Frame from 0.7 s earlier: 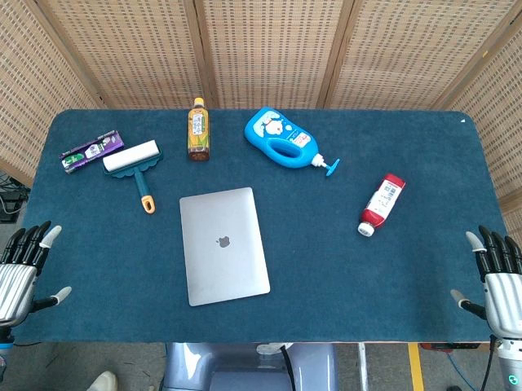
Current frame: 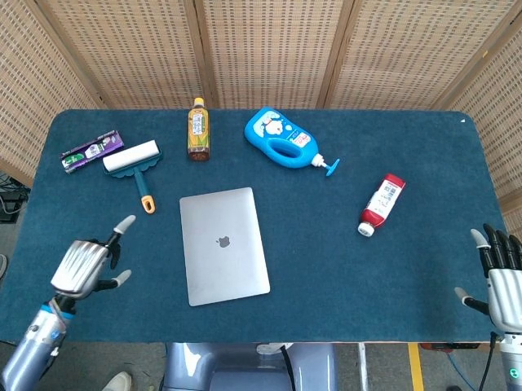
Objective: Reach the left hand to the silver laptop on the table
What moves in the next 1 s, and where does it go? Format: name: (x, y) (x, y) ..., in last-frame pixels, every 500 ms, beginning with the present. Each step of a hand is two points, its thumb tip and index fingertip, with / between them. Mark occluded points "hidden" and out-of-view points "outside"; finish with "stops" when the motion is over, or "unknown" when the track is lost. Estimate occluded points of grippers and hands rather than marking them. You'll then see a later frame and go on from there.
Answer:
left robot hand: (129, 272)/(134, 217) (187, 273)/(202, 234) (211, 281)/(227, 244)

